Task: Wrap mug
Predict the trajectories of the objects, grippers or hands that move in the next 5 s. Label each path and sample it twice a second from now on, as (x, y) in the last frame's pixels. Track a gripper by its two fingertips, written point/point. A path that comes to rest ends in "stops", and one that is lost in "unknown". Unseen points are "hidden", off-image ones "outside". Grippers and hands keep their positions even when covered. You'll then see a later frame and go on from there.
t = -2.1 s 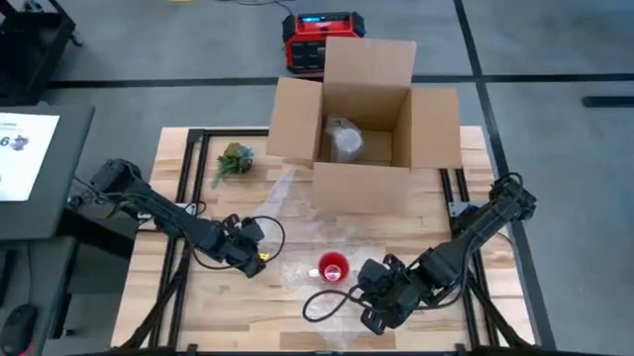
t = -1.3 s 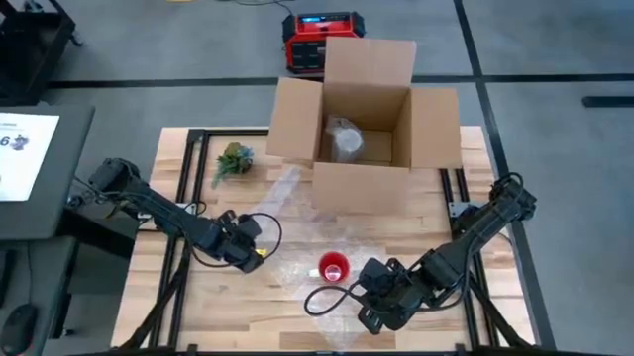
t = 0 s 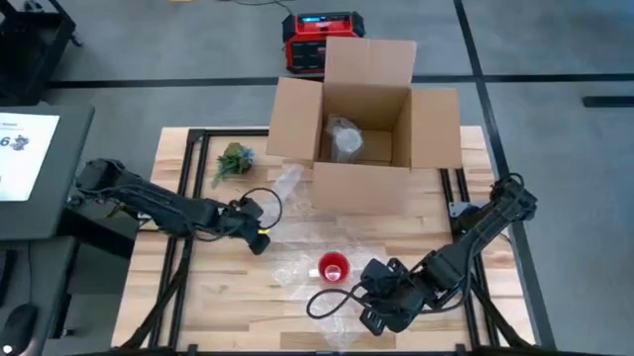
bubble wrap sheet: (321, 259) (321, 259) (321, 259) (321, 259) (321, 259) (322, 259) (326, 267) (330, 274) (333, 276) stops
left gripper: (262, 226)/(263, 222) (263, 230)/(265, 227) (265, 235)/(267, 231) (262, 232)/(264, 228) (259, 227)/(261, 223) (267, 232)/(269, 228) (275, 256)/(276, 252) (283, 279)/(284, 275) (291, 282)/(292, 279) stops
right gripper: (371, 303)/(368, 288) (373, 304)/(369, 290) (374, 306)/(370, 291) (374, 307)/(371, 292) (374, 307)/(371, 292) (372, 307)/(368, 293) (366, 305)/(363, 290) (357, 300)/(355, 285) (343, 292)/(343, 276) (330, 284)/(331, 270) (325, 279)/(326, 270)

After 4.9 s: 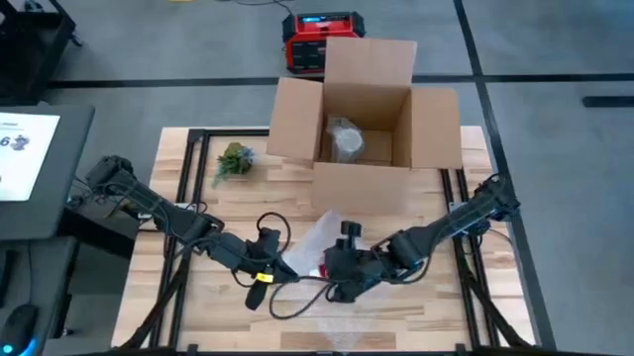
red and white mug: (332, 268) (332, 268) (332, 268) (333, 270) (338, 277) (341, 302) (337, 308) (337, 311) (331, 304) (318, 289) (318, 282)
bubble wrap sheet: (335, 276) (337, 277) (339, 276) (343, 277) (352, 282) (350, 286) (343, 285) (341, 285) (336, 283) (322, 272) (316, 268)
left gripper: (297, 281)/(298, 278) (286, 281)/(289, 273) (282, 278)/(284, 268) (284, 274)/(284, 262) (284, 272)/(285, 260) (281, 270)/(282, 259) stops
right gripper: (321, 276)/(322, 267) (343, 292)/(343, 287) (359, 307)/(358, 302) (365, 311)/(364, 306) (377, 324)/(376, 320) (377, 327)/(375, 322) (361, 321)/(360, 313) (355, 327)/(355, 312) (342, 325)/(343, 309) (328, 300)/(332, 286) (322, 285)/(328, 272)

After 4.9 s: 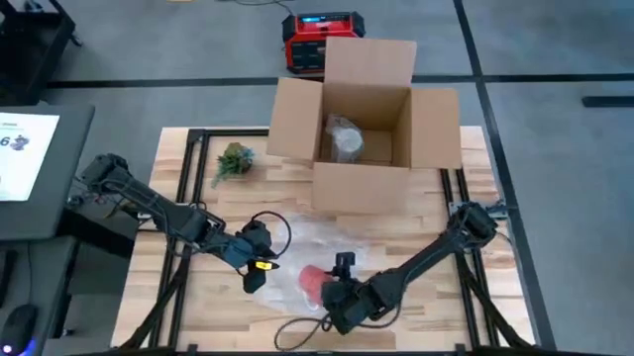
red and white mug: (315, 285) (328, 275) (338, 263) (336, 245) (337, 240) (340, 247) (342, 245) (349, 246) (352, 244) (347, 241) (342, 249)
bubble wrap sheet: (311, 267) (330, 273) (345, 277) (347, 270) (351, 268) (355, 272) (356, 275) (353, 282) (350, 286) stops
left gripper: (279, 267)/(279, 257) (277, 265)/(278, 255) (279, 267)/(280, 258) (296, 285)/(299, 277) (308, 304)/(313, 292) (311, 314)/(319, 298) (315, 310)/(322, 298) (314, 313)/(319, 306) (305, 325)/(307, 321) (294, 324)/(298, 319) (282, 314)/(287, 305)
right gripper: (320, 287)/(326, 273) (329, 278)/(335, 269) (335, 267)/(342, 261) (332, 249)/(339, 243) (331, 243)/(338, 238) (333, 250)/(340, 244) (335, 248)/(342, 242) (341, 249)/(348, 243) (344, 248)/(351, 242) (339, 246)/(346, 240) (335, 254)/(342, 248)

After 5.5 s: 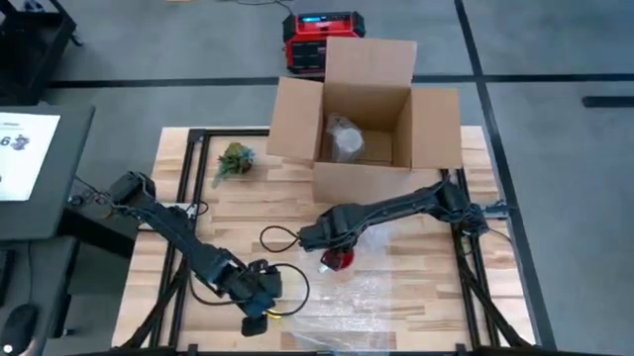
red and white mug: (338, 257) (339, 248) (339, 247) (339, 246) (339, 245) (339, 250) (339, 255) (356, 277) (371, 273) stops
bubble wrap sheet: (344, 284) (344, 281) (344, 281) (344, 281) (344, 281) (344, 281) (344, 281) (345, 279) (354, 274) (359, 272) (361, 270)
left gripper: (269, 305)/(275, 292) (269, 305)/(275, 292) (269, 305)/(275, 292) (275, 295)/(281, 282) (280, 285)/(286, 272) (285, 277)/(290, 264) (289, 270)/(294, 256) (312, 257)/(315, 245) (308, 261)/(310, 256) (307, 267)/(309, 263) (309, 272)/(311, 268)
right gripper: (331, 262)/(338, 256) (332, 252)/(339, 246) (331, 251)/(339, 244) (347, 260)/(349, 250) (363, 269)/(359, 255) (350, 265)/(351, 254) (337, 261)/(343, 253) (351, 279)/(358, 273) (364, 275)/(370, 269) stops

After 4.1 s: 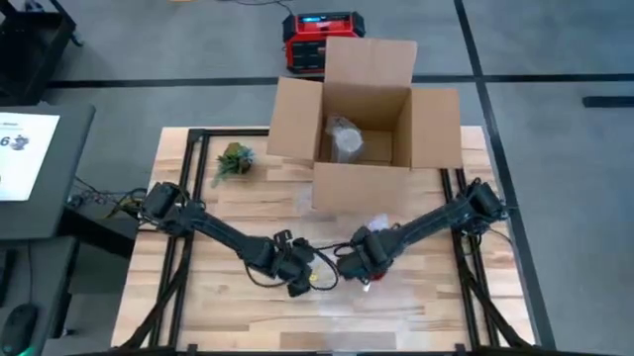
red and white mug: (373, 271) (374, 273) (374, 275) (373, 277) (374, 288) (367, 300) (342, 293) (328, 283) (320, 280) (327, 283) (355, 286)
left gripper: (306, 263)/(308, 259) (308, 268)/(310, 264) (309, 273)/(311, 269) (315, 272)/(318, 266) (328, 269)/(331, 258) (332, 261)/(333, 251) (326, 269)/(328, 260) (316, 300)/(319, 293) (310, 297)/(313, 291) (300, 302)/(303, 295) (299, 285)/(303, 275)
right gripper: (366, 273)/(372, 267) (366, 275)/(373, 269) (367, 277)/(374, 271) (368, 281)/(374, 275) (369, 292)/(376, 286) (362, 300)/(368, 293) (342, 293)/(345, 284) (331, 282)/(332, 273) (324, 277)/(324, 269) (332, 281)/(332, 273) (356, 286)/(358, 278)

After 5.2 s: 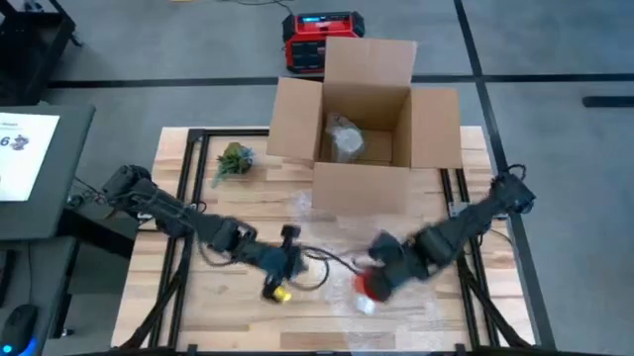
red and white mug: (371, 287) (384, 285) (398, 282) (380, 283) (401, 278) (358, 278) (344, 274) stops
bubble wrap sheet: (362, 270) (357, 269) (352, 267) (344, 266) (336, 265) stops
left gripper: (301, 271)/(305, 260) (294, 267)/(298, 259) (288, 263)/(291, 257) (270, 256)/(273, 252) (262, 274)/(266, 269) (256, 272)/(263, 262) (234, 287)/(243, 276) (227, 288)/(236, 277) (226, 287)/(235, 276) (230, 286)/(238, 275) (234, 286)/(242, 274)
right gripper: (369, 288)/(372, 280) (381, 286)/(386, 279) (393, 284)/(399, 278) (375, 284)/(381, 278) (395, 280)/(401, 274) (353, 279)/(359, 273) (339, 276)/(345, 270) (334, 275)/(341, 269) stops

